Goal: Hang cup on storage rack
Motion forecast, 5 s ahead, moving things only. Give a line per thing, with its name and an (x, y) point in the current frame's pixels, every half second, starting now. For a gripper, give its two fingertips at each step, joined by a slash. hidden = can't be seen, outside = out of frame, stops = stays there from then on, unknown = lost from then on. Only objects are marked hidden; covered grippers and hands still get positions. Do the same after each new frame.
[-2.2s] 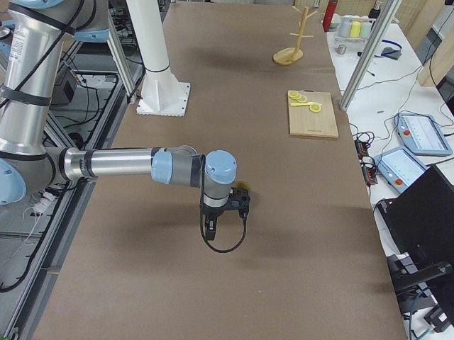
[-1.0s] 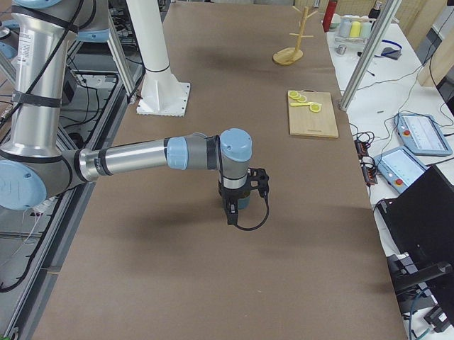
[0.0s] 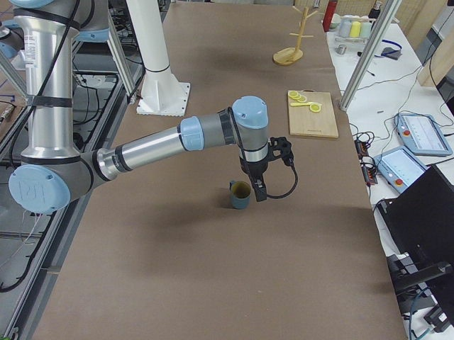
blue cup with yellow interior: (240, 195) (240, 195) (240, 195) (240, 195) (240, 195) (240, 195) (240, 195) (243, 189) (250, 172) (257, 156) (255, 135)
robot's right gripper: (253, 178)/(260, 200) (257, 184)/(265, 205) (255, 189)/(261, 209) (255, 186)/(260, 205) (243, 189)/(247, 209) (240, 193)/(244, 211) (242, 199)/(244, 211) (245, 198)/(245, 199) (248, 184)/(248, 185) (253, 164)/(253, 165) (254, 134)/(254, 135)

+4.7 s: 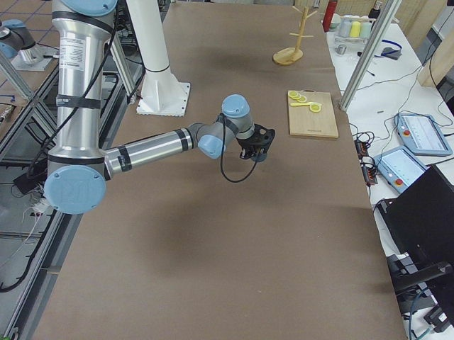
blue cup with yellow interior: (259, 150) (253, 127) (247, 104) (246, 96) (247, 94) (246, 95) (245, 97) hidden hidden (245, 97) (245, 97)
robot's left gripper: outside outside outside outside outside outside outside (274, 2)/(267, 7) (268, 21)/(260, 26) (262, 43)/(253, 48) (258, 65)/(248, 70)
robot's right gripper: (255, 156)/(254, 156) (252, 122)/(252, 123) (241, 103)/(240, 103) (242, 95)/(241, 95) (241, 93)/(240, 93) (244, 89)/(237, 91) (256, 83)/(243, 92) (264, 99)/(254, 110) (271, 126)/(267, 140) (268, 165)/(268, 184) (257, 206)/(259, 229)

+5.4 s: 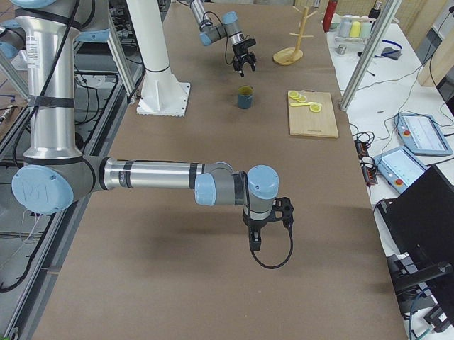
blue cup with yellow interior: (245, 97) (245, 97) (245, 97) (245, 97) (245, 97) (245, 97) (245, 97) (253, 87) (262, 76) (271, 65) (284, 48)
robot's left gripper: (254, 74)/(244, 80) (253, 85)/(243, 90) (254, 89)/(244, 94) (254, 93)/(246, 97) (253, 95)/(248, 98) (253, 96)/(250, 98) (252, 98)/(251, 98) (253, 96)/(253, 96) (262, 87)/(261, 87) (271, 71)/(271, 71) (276, 56)/(276, 56)
robot's right gripper: (251, 221)/(253, 246) (250, 223)/(252, 248) (250, 223)/(252, 248) (250, 223)/(252, 248) (250, 224)/(252, 249) (250, 224)/(252, 249) (251, 224)/(252, 249) (250, 224)/(252, 249) (248, 226)/(249, 251) stops

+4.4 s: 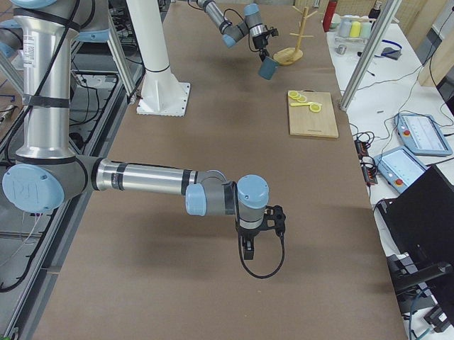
blue cup with yellow interior: (268, 68) (281, 51) (295, 34) (299, 28) (302, 25) stops
robot's left gripper: (269, 74)/(269, 74) (274, 59)/(274, 59) (285, 46)/(286, 46) (295, 41)/(296, 41) (297, 39)/(297, 38) (297, 35)/(297, 35) (296, 35)/(296, 34) (295, 36)/(295, 36) stops

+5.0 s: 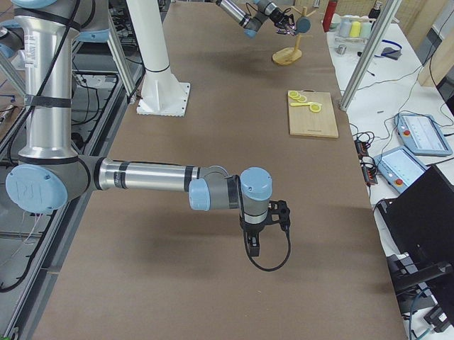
robot's left gripper: (294, 38)/(295, 37) (290, 42)/(298, 31) (287, 39)/(297, 26) (277, 33)/(287, 20) (266, 31)/(273, 18) (263, 26)/(265, 16) (270, 19)/(266, 15) (280, 10)/(273, 13) outside/(281, 8) outside outside

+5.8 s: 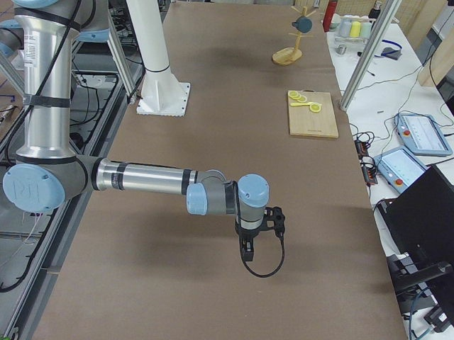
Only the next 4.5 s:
robot's left gripper: outside/(259, 2) outside/(253, 4) outside/(252, 0) stops
robot's right gripper: (245, 232)/(246, 257) (244, 232)/(246, 257) (244, 232)/(246, 256) (240, 233)/(241, 258) (237, 232)/(237, 258) (233, 237)/(234, 262) (232, 237)/(233, 262) (232, 237)/(232, 262) stops

